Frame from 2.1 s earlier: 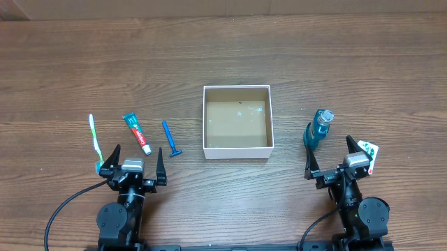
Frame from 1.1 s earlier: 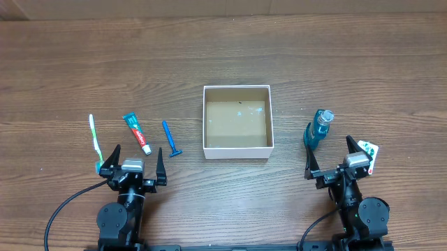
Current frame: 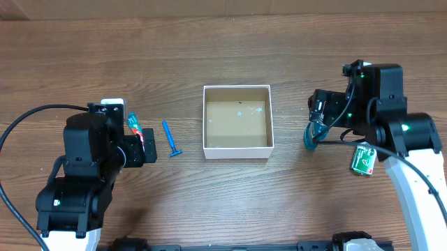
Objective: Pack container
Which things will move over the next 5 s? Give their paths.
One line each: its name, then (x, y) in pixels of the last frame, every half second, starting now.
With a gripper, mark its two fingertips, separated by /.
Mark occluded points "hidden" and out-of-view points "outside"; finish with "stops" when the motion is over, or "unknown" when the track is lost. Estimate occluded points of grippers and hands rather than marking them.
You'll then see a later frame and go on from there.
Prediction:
teal mouthwash bottle: (318, 129) (318, 129) (318, 129) (303, 125) (271, 116) (239, 108) (227, 105) stops
right gripper: (312, 108)/(360, 112) (313, 112)/(347, 119) (312, 117)/(335, 125) (298, 118)/(314, 123) (265, 112)/(281, 115) (232, 107)/(247, 107) (252, 111)/(270, 118) (299, 121)/(321, 139) (347, 131)/(371, 159) (358, 141)/(385, 165) (353, 153)/(378, 165)

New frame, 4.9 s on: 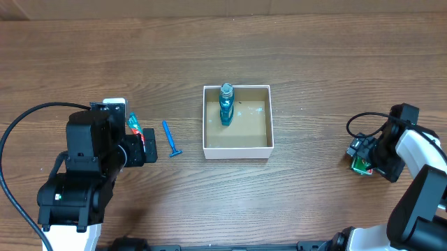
green soap packet: (364, 158) (366, 159) (369, 127) (293, 79) (268, 97) (250, 121) stops
left gripper: (98, 143)/(152, 143) (98, 143)/(152, 143) (98, 143)/(152, 143) (98, 143)/(152, 143) (98, 144)/(152, 144) (98, 144)/(152, 144) (107, 136)/(158, 134) (146, 132)/(176, 127) (164, 136)/(175, 133) (199, 110)/(205, 112) (230, 120)/(234, 126)
right gripper: (352, 152)/(379, 166) (356, 155)/(376, 163) (360, 122)/(379, 131) (285, 77)/(304, 81) (259, 94)/(279, 96) (240, 117)/(261, 116) (328, 107)/(358, 124) (351, 123)/(383, 147) (353, 128)/(384, 152) stops

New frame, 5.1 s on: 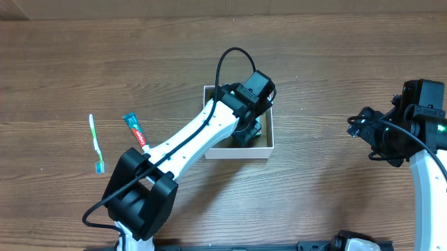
toothpaste tube: (137, 132) (137, 132) (137, 132) (138, 129) hidden (228, 128) (226, 126) (226, 126) (226, 126) (226, 126) hidden
green and white toothbrush: (96, 144) (96, 144) hidden hidden (96, 144) (96, 144) (96, 144) (96, 144) (99, 142) (114, 128) (243, 103)
left gripper: (235, 125)/(239, 131) (157, 134)/(173, 130) (126, 137)/(149, 128) (133, 131)/(141, 128) (236, 117)/(242, 123) (222, 110)/(240, 128) (77, 124)/(112, 114) (85, 136)/(105, 130) (95, 142)/(103, 141) (110, 129)/(117, 129) (229, 107)/(234, 114)

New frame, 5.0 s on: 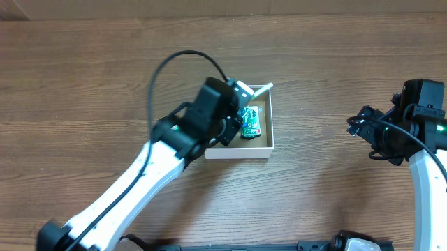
green and white toothbrush: (244, 101) (240, 131) stops
left gripper: (229, 106)/(234, 112) (228, 125)/(238, 138) (108, 107)/(154, 100) (97, 135)/(146, 129) (97, 169)/(146, 166) (99, 178)/(148, 174) (99, 178)/(148, 174) (104, 170)/(151, 167) (117, 143)/(159, 146) stops
right gripper: (353, 127)/(384, 151) (353, 127)/(384, 151) (313, 95)/(358, 103) (320, 119)/(364, 123) (328, 147)/(370, 146) (323, 147)/(365, 144) (316, 143)/(357, 139) (314, 141)/(353, 137) stops

